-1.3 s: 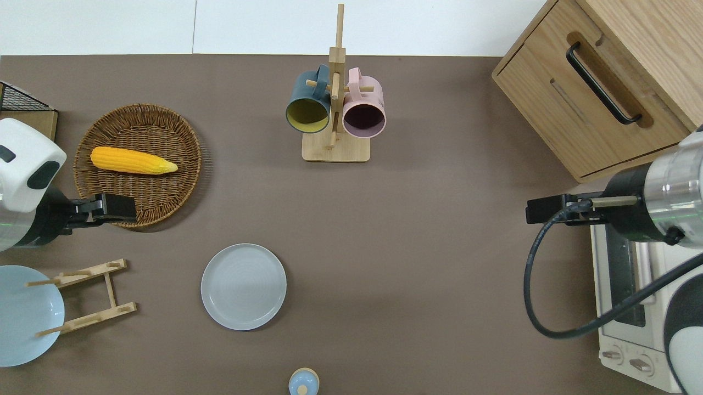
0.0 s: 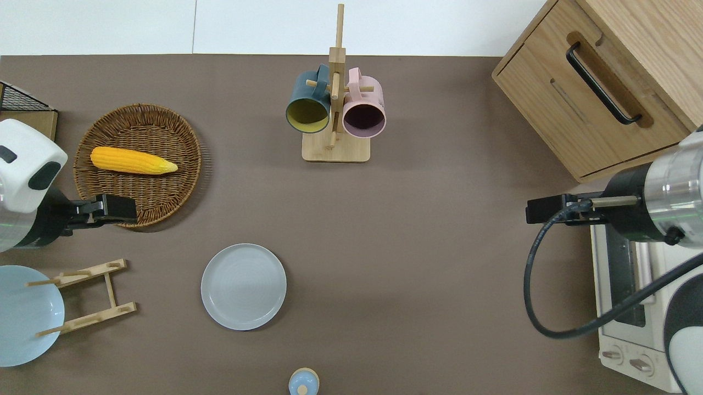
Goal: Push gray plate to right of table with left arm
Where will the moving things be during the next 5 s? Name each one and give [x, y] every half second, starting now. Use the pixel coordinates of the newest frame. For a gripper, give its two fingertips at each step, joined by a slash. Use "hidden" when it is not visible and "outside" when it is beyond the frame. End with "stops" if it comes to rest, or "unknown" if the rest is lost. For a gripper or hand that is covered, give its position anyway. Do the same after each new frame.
robot's left gripper: [133, 218]/[73, 229] [134, 220]/[76, 232] [144, 232]/[87, 244] [161, 257]/[109, 268] [169, 277]/[122, 287] [182, 282]/[138, 292] [201, 284]/[159, 293] [213, 290]/[174, 298] [215, 295]/[178, 301] [212, 300]/[190, 304] [207, 301]/[203, 302]

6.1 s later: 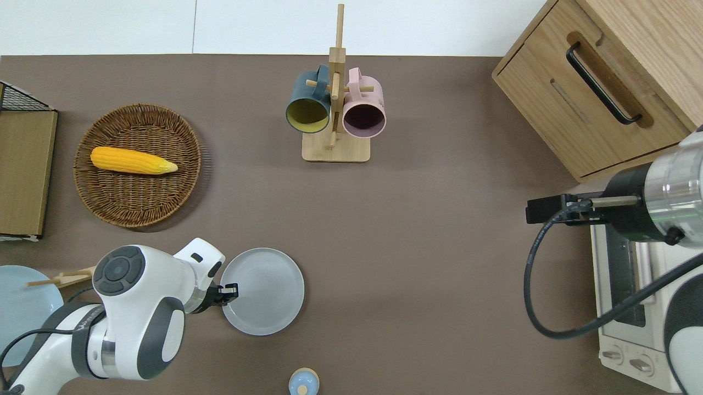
gray plate: [263, 292] [285, 292] [316, 292] [344, 292] [368, 293] [391, 294] [404, 295] [413, 295] stops
robot's left gripper: [224, 301]/[223, 301] [247, 303]/[246, 303] [276, 304]/[275, 304] [305, 306]/[304, 307] [328, 309]/[326, 310] [355, 310]/[354, 310] [369, 310]/[368, 310] [377, 311]/[376, 312] [383, 311]/[375, 314] [398, 299]/[362, 312] [359, 278]/[322, 288]

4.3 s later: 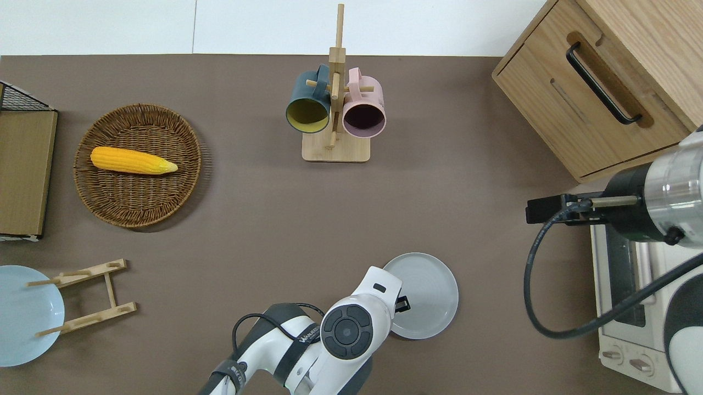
robot's left gripper: [393, 305]/[367, 314] [376, 289]/[339, 300] [310, 247]/[271, 257] [257, 229]/[216, 238] [228, 212]/[184, 222] [224, 202]/[178, 212] [189, 196]/[138, 204] [139, 193]/[81, 201] [122, 202]/[59, 211] [130, 216]/[65, 224] [124, 215]/[60, 224]

